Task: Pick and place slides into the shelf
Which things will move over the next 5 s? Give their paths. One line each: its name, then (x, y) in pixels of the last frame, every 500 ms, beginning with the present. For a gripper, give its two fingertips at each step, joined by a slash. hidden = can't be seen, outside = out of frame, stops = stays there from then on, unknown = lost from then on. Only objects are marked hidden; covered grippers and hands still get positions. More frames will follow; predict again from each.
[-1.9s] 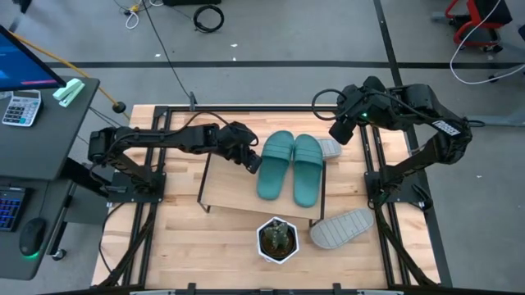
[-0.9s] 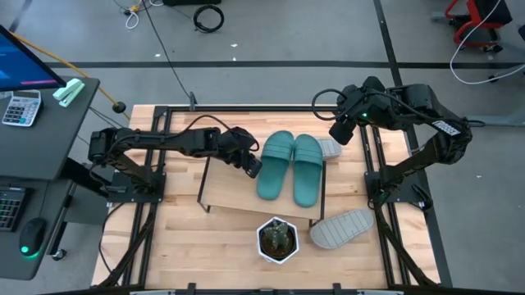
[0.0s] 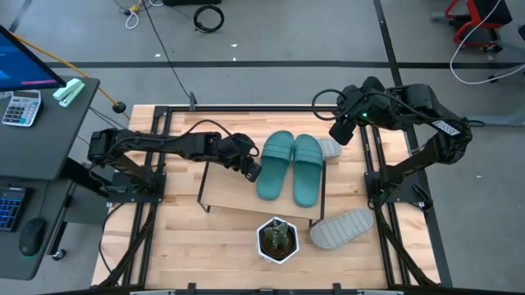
robot's left gripper: (258, 167)/(258, 167) (260, 168)/(260, 168) (261, 168)/(261, 168) (257, 158)/(257, 159) (244, 135)/(246, 137) (242, 131)/(247, 136) (242, 130)/(247, 135) (243, 134)/(249, 138) stops
robot's right gripper: (333, 114)/(341, 103) (333, 114)/(341, 103) (332, 115)/(340, 104) (336, 119)/(343, 108) (359, 174)/(364, 165) (363, 229)/(364, 220) (366, 251)/(365, 240) (358, 249)/(353, 236) (351, 243)/(347, 230) (347, 241)/(344, 228) (347, 238)/(347, 237)

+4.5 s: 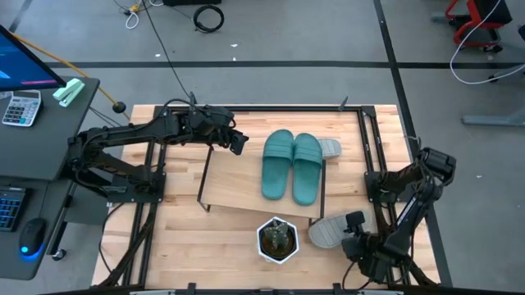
light grey slide sandal: (340, 229) (344, 236) (348, 243) (352, 251) (343, 188) (339, 143) (343, 104) (308, 112) (280, 115) (271, 109) (271, 107)
robot's left gripper: (243, 134)/(249, 138) (243, 134)/(248, 138) (244, 134)/(248, 138) (243, 133)/(248, 136) (244, 131)/(248, 134) (258, 121)/(261, 125) (260, 95)/(261, 100) (261, 113)/(255, 119) (262, 120)/(257, 128) (260, 126)/(253, 134) (257, 124)/(250, 132)
robot's right gripper: (347, 241)/(344, 228) (347, 238)/(347, 237) (355, 242)/(355, 241) (370, 256)/(370, 255) (360, 199)/(360, 198) (354, 157)/(354, 157) (352, 128)/(352, 128) (333, 129)/(333, 128) (294, 125)/(294, 125) (287, 119)/(287, 118) (290, 119)/(289, 119)

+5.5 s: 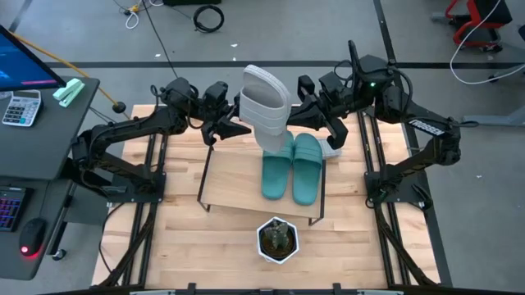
light grey slide sandal: (266, 108) (260, 105) (253, 102) (252, 100) (247, 100) (241, 102) (246, 112) (251, 122) (253, 126) (251, 121) (250, 117)
robot's left gripper: (259, 121)/(250, 132) (261, 118)/(249, 132) (258, 122)/(253, 128) (256, 122)/(254, 125) (242, 108)/(240, 111) (221, 108)/(221, 113) (223, 123)/(223, 128) (228, 120)/(228, 124) (227, 117)/(227, 122) (225, 112)/(225, 117) (226, 112)/(226, 116)
robot's right gripper: (284, 120)/(284, 120) (271, 121)/(271, 121) (271, 114)/(271, 114) (273, 113)/(272, 111) (310, 107)/(304, 97) (319, 95)/(314, 87) (294, 111)/(291, 102) (276, 127)/(274, 118) (267, 130)/(264, 112) (257, 131)/(258, 105) (254, 123)/(257, 108)

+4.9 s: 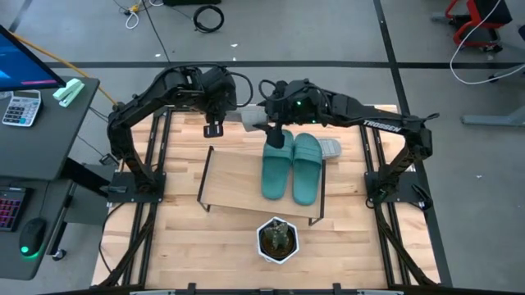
light grey slide sandal: (250, 118) (251, 112) (266, 90) (285, 75) (302, 64) (318, 56) (325, 52) (287, 58) (255, 59) (246, 65) (246, 68)
robot's left gripper: (226, 112)/(226, 116) (230, 101)/(231, 108) (234, 69)/(236, 78) (233, 54)/(240, 71) (239, 44)/(247, 60) (272, 61)/(273, 73) (250, 56)/(249, 66) (244, 69)/(238, 76) (250, 78)/(243, 89) (251, 78)/(245, 88) (251, 80)/(249, 85)
robot's right gripper: (254, 124)/(258, 104) (260, 114)/(261, 109) (281, 100)/(283, 94) (301, 102)/(303, 96) (323, 58)/(327, 53) (345, 54)/(348, 50) (338, 70)/(340, 67) (303, 78)/(303, 75) (270, 73)/(271, 70) (264, 82)/(264, 79) (263, 88)/(264, 82)

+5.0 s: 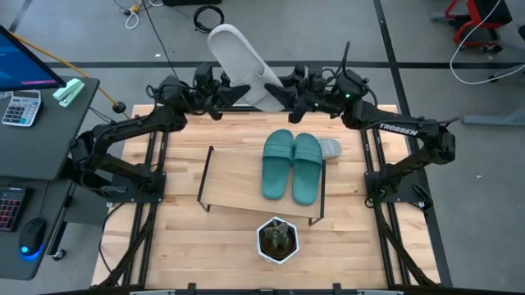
light grey slide sandal: (246, 68) (241, 75) (249, 116) (241, 129) (233, 142) (228, 155) (224, 168) (221, 181) (220, 187) stops
robot's left gripper: (251, 80)/(249, 85) (242, 89)/(241, 91) (244, 126)/(244, 127) (230, 141)/(231, 142) (222, 149)/(223, 149) (221, 160)/(223, 161) (217, 176)/(219, 178) (214, 186)/(217, 187) (215, 198)/(219, 199) stops
robot's right gripper: (263, 88)/(264, 82) (284, 104)/(288, 90) (293, 103)/(298, 91) (293, 107)/(298, 95) (286, 111)/(291, 98) (279, 112)/(284, 100) (279, 111)/(284, 99) (279, 112)/(283, 99) (279, 114)/(282, 101) (277, 120)/(280, 107) (277, 123)/(280, 109)

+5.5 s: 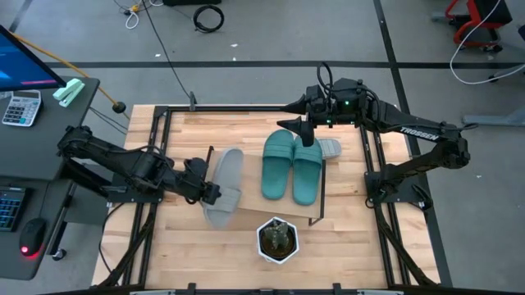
light grey slide sandal: (223, 188) (221, 186) (220, 184) (219, 184) (219, 184) (218, 184) (218, 182) (219, 180) stops
robot's left gripper: (217, 194)/(221, 195) (214, 190)/(223, 194) (212, 189)/(222, 194) (209, 186)/(221, 191) (205, 185)/(218, 191) (207, 183)/(220, 190) (208, 181)/(220, 187) (211, 178)/(224, 186) (208, 170)/(222, 179) (210, 163)/(223, 172) (197, 156)/(210, 164)

